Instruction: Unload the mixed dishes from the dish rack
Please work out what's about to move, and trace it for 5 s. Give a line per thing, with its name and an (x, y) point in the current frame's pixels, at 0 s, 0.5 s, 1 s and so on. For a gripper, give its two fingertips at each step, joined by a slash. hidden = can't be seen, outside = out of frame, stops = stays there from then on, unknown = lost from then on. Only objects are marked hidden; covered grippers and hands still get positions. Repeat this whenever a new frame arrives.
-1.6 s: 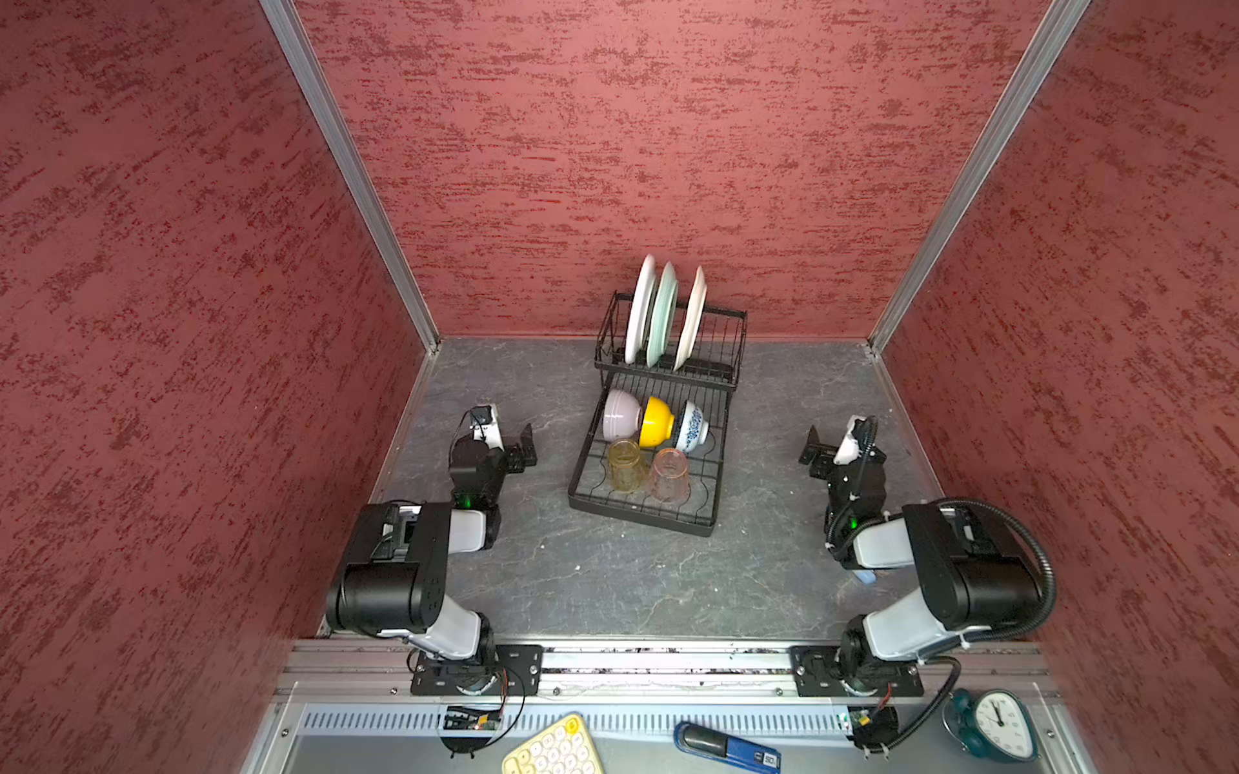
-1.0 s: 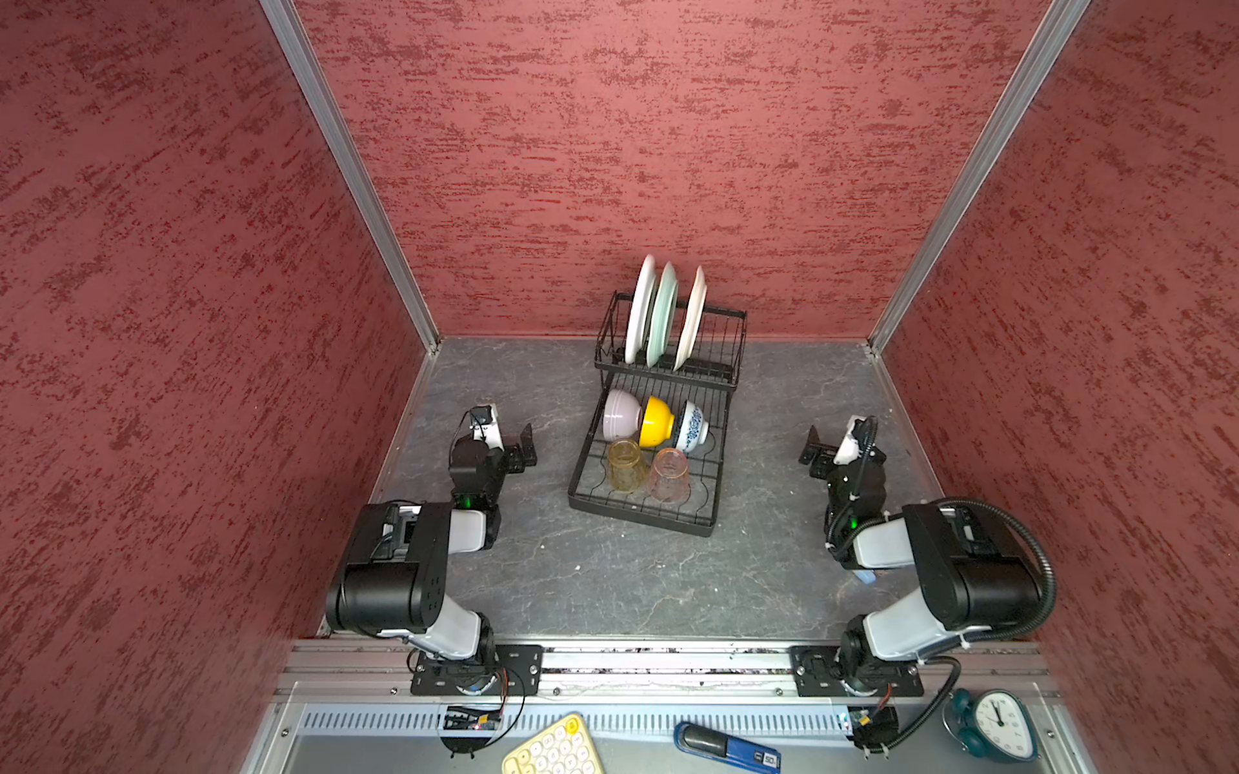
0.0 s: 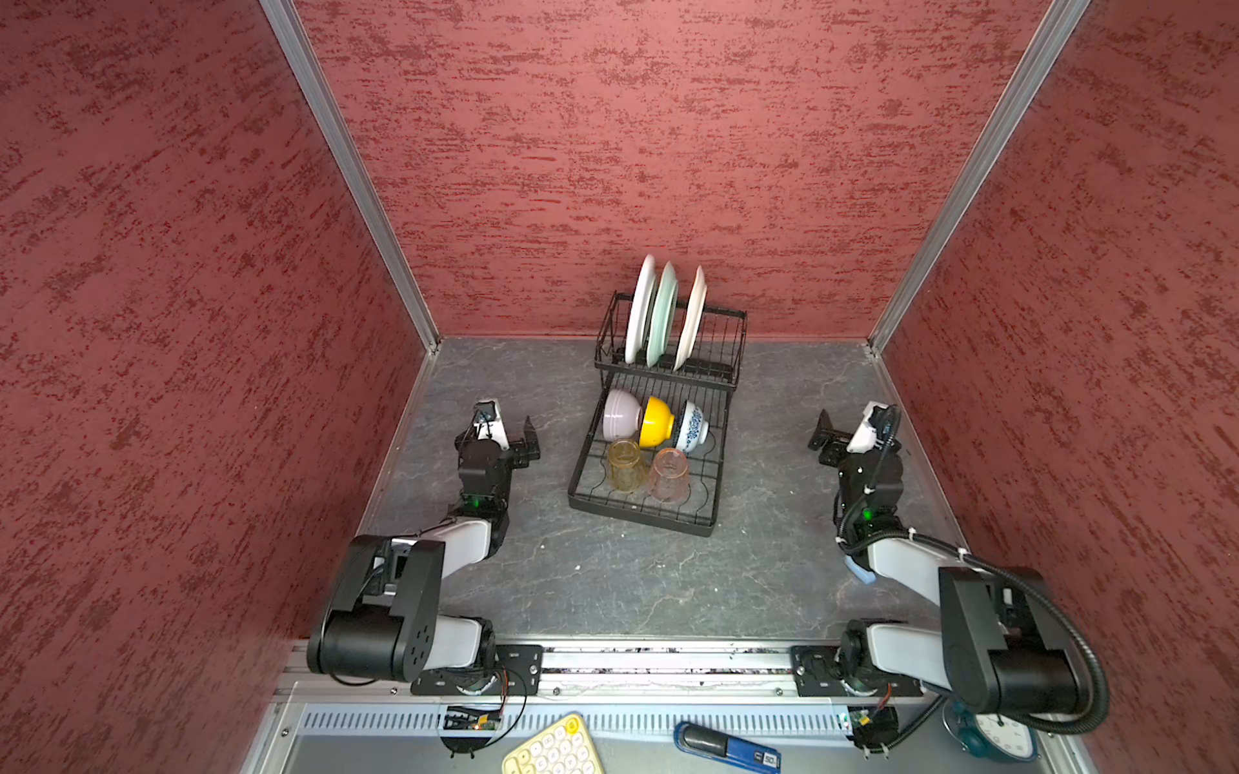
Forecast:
robot's left gripper: (479, 425)/(527, 420) (466, 425)/(517, 409) (496, 441)/(548, 431) (505, 436)/(557, 428) (511, 443)/(563, 437) (512, 444)/(563, 438) (514, 444)/(565, 438) (517, 444)/(567, 439) (520, 445)/(570, 439) (530, 445)/(577, 439) (560, 448)/(601, 440)
robot's right gripper: (825, 412)/(873, 425) (819, 409)/(865, 424) (741, 453)/(785, 456) (660, 467)/(704, 462) (650, 467)/(695, 465) (654, 474)/(691, 473) (659, 468)/(696, 469) (660, 458)/(694, 462) (667, 459)/(699, 465) (671, 457)/(702, 464) (669, 444)/(699, 453)

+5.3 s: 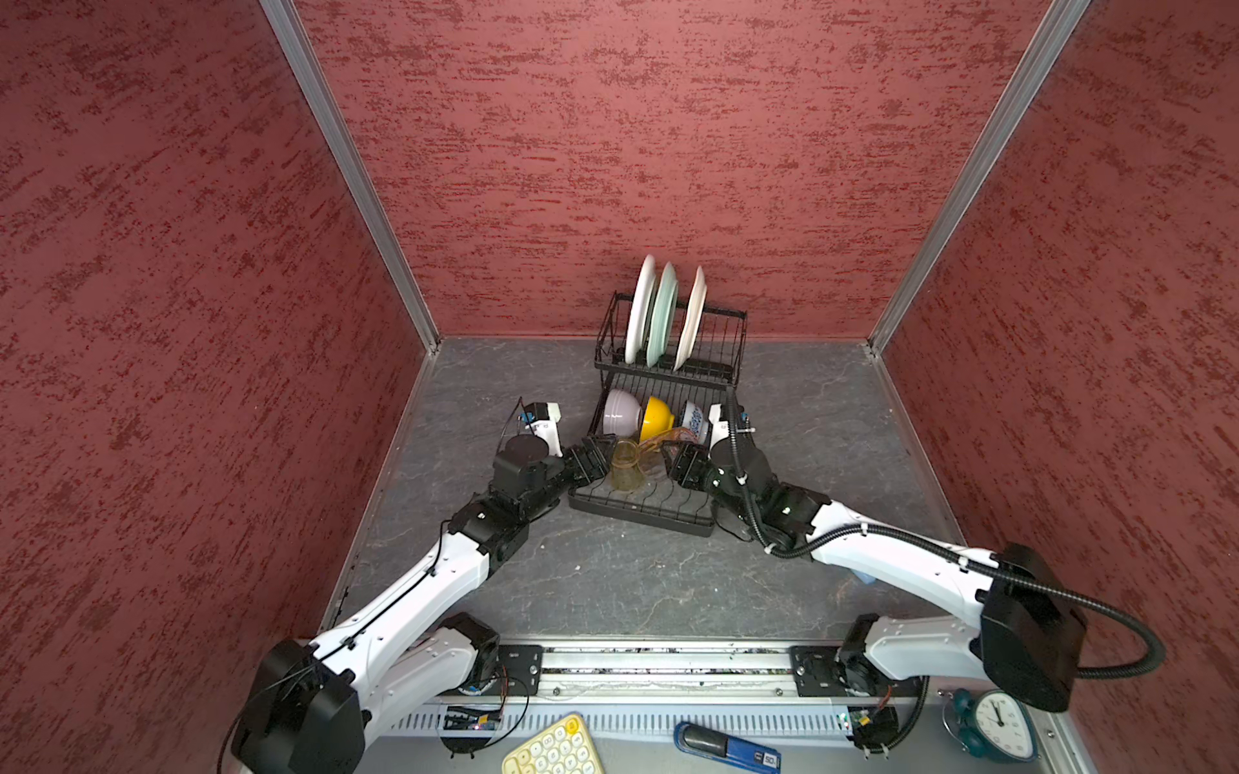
pink translucent glass: (670, 451) (662, 441) (660, 437) (658, 434) (653, 433) (642, 442) (592, 423) hidden hidden hidden (480, 404)
robot's left gripper: (582, 449)/(615, 439) (612, 446)/(634, 434) (632, 434)/(645, 425) (643, 429)/(648, 423) (645, 423)/(646, 421) (640, 431)/(642, 430) (614, 431)/(616, 430) (533, 407)/(536, 406) (496, 407)/(500, 406) stops
robot's right gripper: (665, 444)/(692, 451) (662, 433)/(686, 440) (664, 428)/(684, 436) (666, 423)/(681, 433) (665, 419)/(676, 431) (664, 423)/(683, 437) (678, 430)/(706, 437) (699, 445)/(735, 447) (713, 460)/(754, 463) (719, 470)/(760, 472) (722, 478)/(762, 481)

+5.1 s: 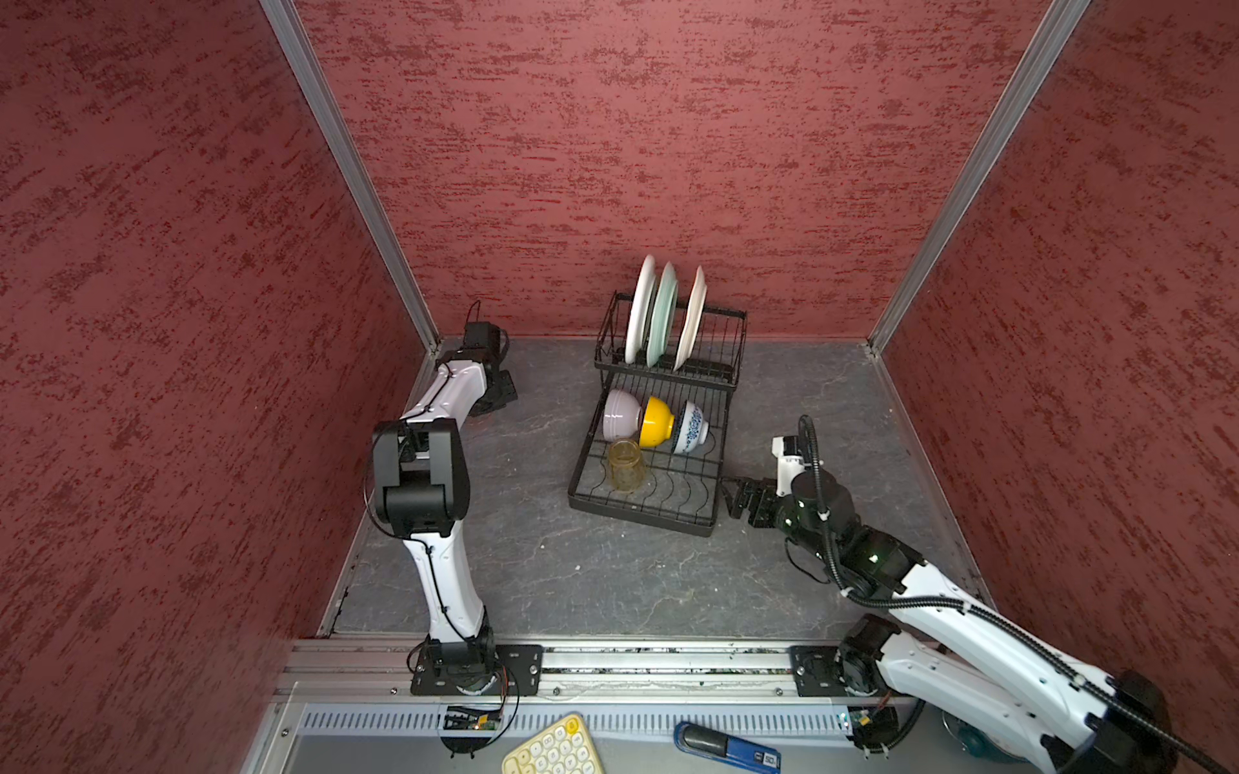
robot's left gripper: (490, 404)/(493, 403) (482, 397)/(512, 388) (474, 389)/(518, 375) (488, 411)/(533, 395) (502, 439)/(550, 424) (513, 454)/(558, 439) (510, 450)/(556, 435) (512, 446)/(558, 432) (514, 445)/(559, 431) (522, 447)/(565, 433) (536, 449)/(575, 432)
robot's right gripper: (721, 480)/(762, 483) (715, 487)/(754, 489) (714, 487)/(752, 490) (696, 493)/(734, 495) (645, 476)/(684, 471) (627, 474)/(668, 463) (613, 470)/(655, 459) (612, 463)/(653, 452) (614, 458)/(646, 450) stops

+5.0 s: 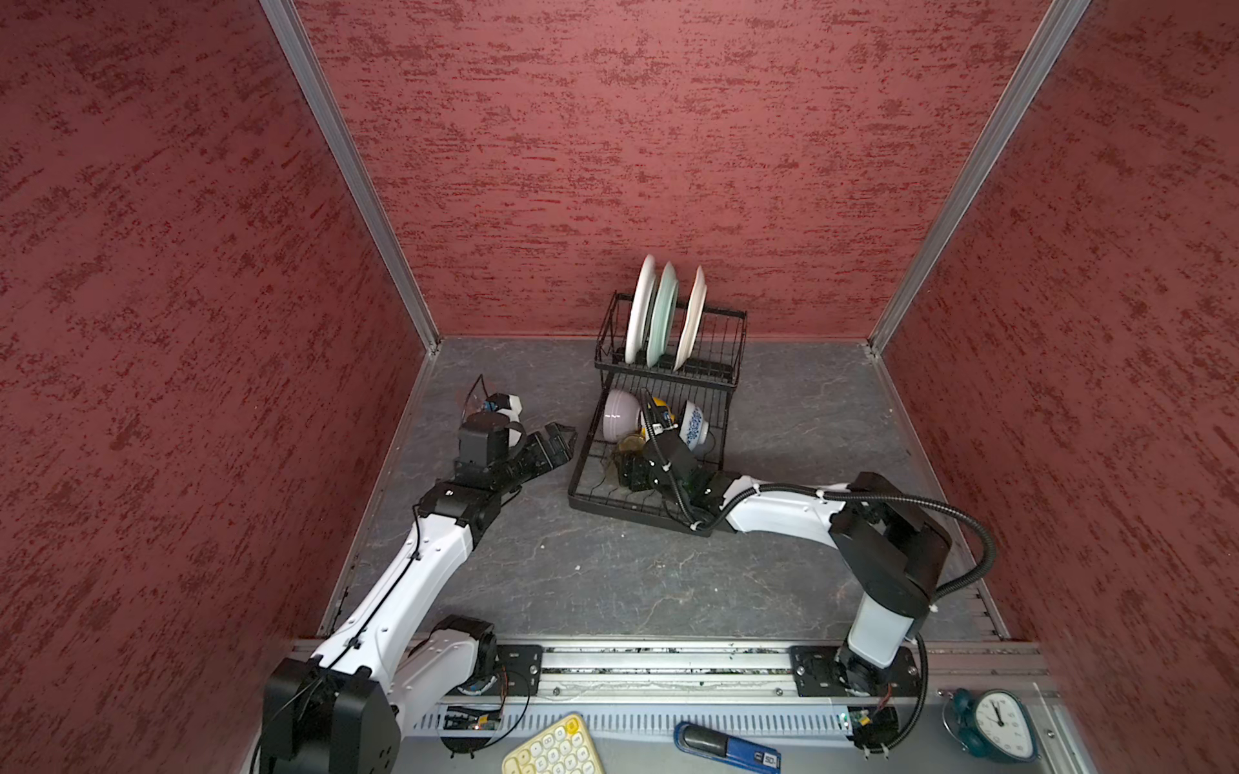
amber translucent glass: (633, 455) (632, 445) (629, 439) (629, 436) (631, 431) (630, 427) (629, 424) (615, 438) (558, 418) hidden (540, 397)
robot's left gripper: (537, 450)/(575, 432) (556, 447)/(586, 429) (582, 446)/(603, 431) (605, 438)/(617, 428) (616, 425)/(619, 421) (620, 418)/(622, 415) (632, 420)/(632, 419) (622, 432)/(623, 432) (568, 414)/(570, 413) (548, 403)/(551, 402) (550, 402)/(553, 402)
robot's right gripper: (617, 453)/(648, 450) (627, 435)/(655, 438) (628, 424)/(651, 430) (634, 420)/(652, 429) (641, 415)/(654, 426) (642, 408)/(652, 421) (639, 406)/(645, 422) (637, 416)/(650, 432) (671, 424)/(697, 436) (700, 462)/(738, 472) (712, 475)/(750, 485)

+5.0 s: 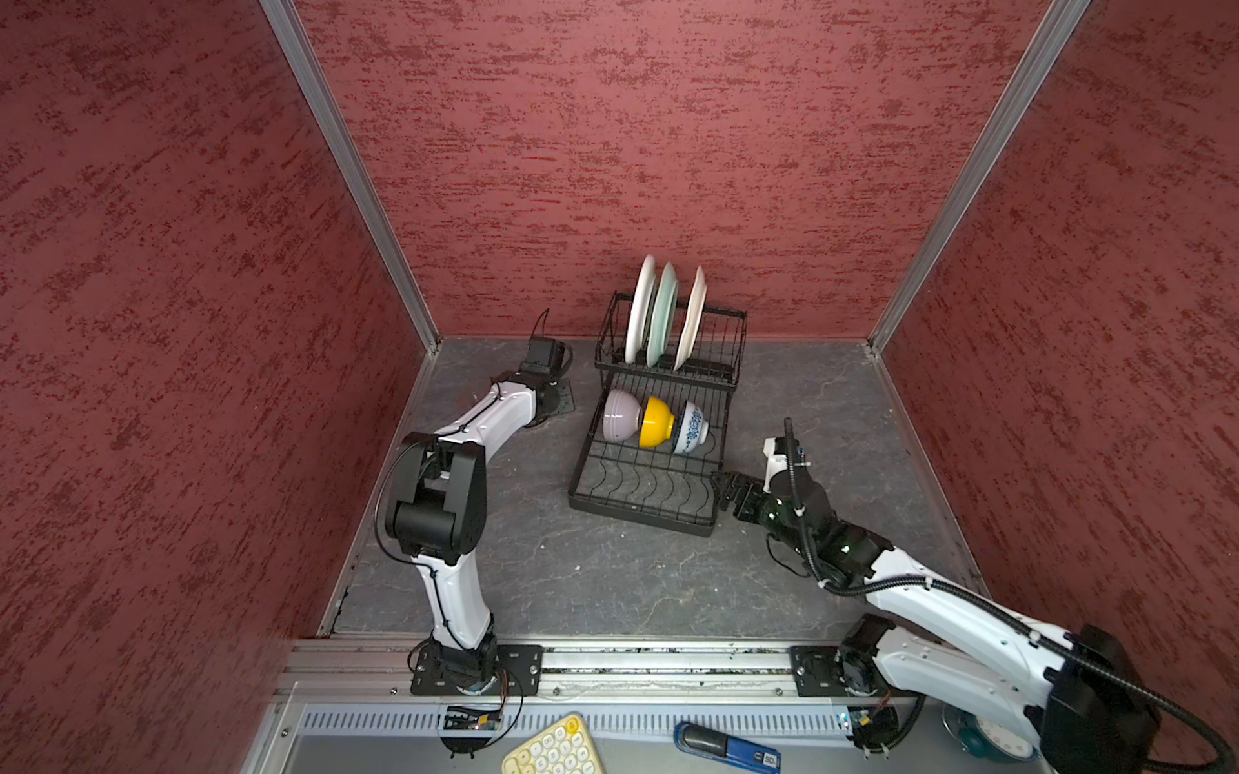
robot's left gripper: (550, 402)/(553, 402) (548, 394)/(556, 393) (528, 387)/(571, 383) (522, 392)/(567, 383) (535, 426)/(578, 414) (558, 449)/(598, 440) stops
robot's right gripper: (712, 475)/(750, 485) (715, 483)/(753, 495) (719, 488)/(757, 500) (706, 487)/(745, 495) (696, 473)/(734, 481) (684, 463)/(722, 470) (670, 449)/(710, 453) (672, 450)/(714, 453) (670, 443)/(712, 446) (677, 436)/(714, 439) (677, 432)/(710, 434)

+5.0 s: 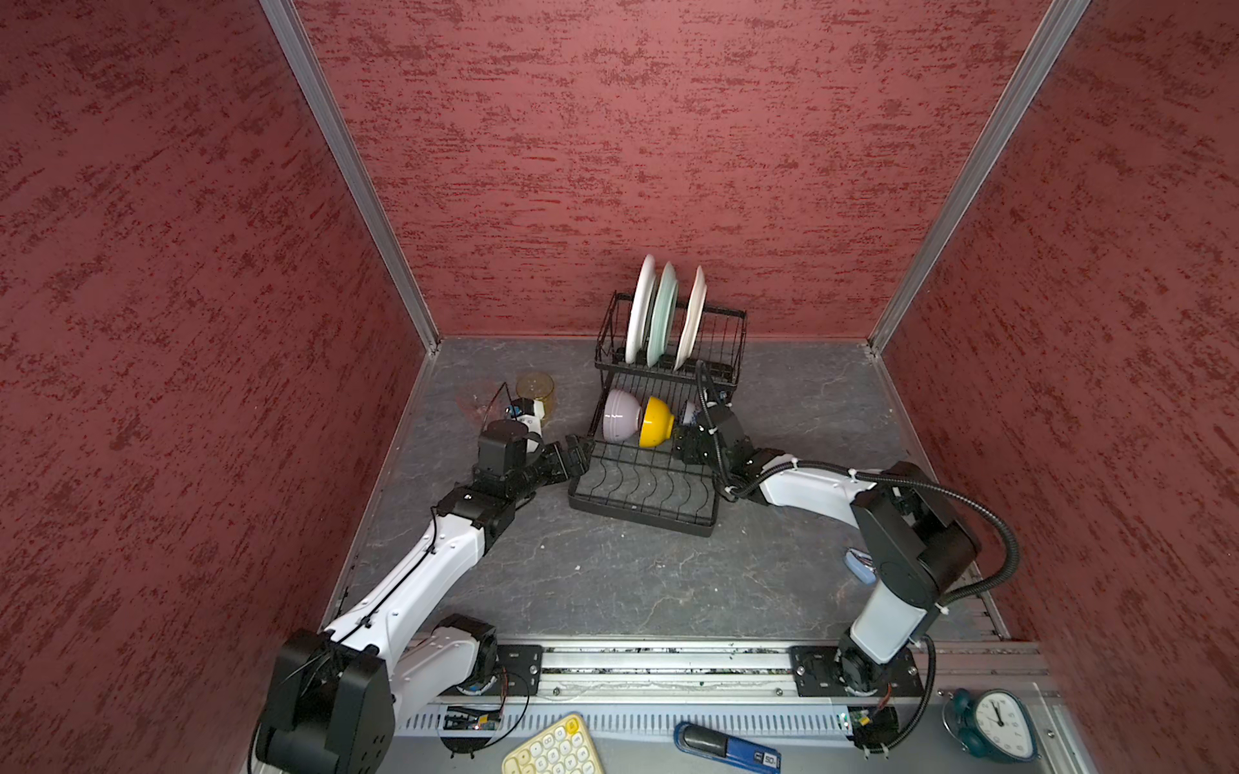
blue and white patterned bowl: (691, 428) (692, 427) (694, 426) (699, 426) (697, 427) (696, 427) (687, 431) (674, 437) (662, 442) (643, 445) (639, 447)
robot's left gripper: (554, 452)/(593, 442) (557, 455)/(596, 445) (557, 455)/(596, 445) (557, 455)/(596, 445) (557, 455)/(596, 445) (559, 455)/(597, 446) (567, 452)/(604, 444) (591, 453)/(624, 449) (610, 458)/(640, 454) (617, 455)/(636, 452) (623, 455)/(633, 454)
robot's right gripper: (677, 432)/(710, 434) (676, 432)/(704, 434) (677, 432)/(706, 433) (684, 432)/(713, 432) (690, 435)/(719, 436) (690, 431)/(717, 435) (682, 431)/(704, 436) (673, 443)/(691, 449) (663, 449)/(678, 453) (647, 451)/(661, 453) (639, 454)/(654, 454)

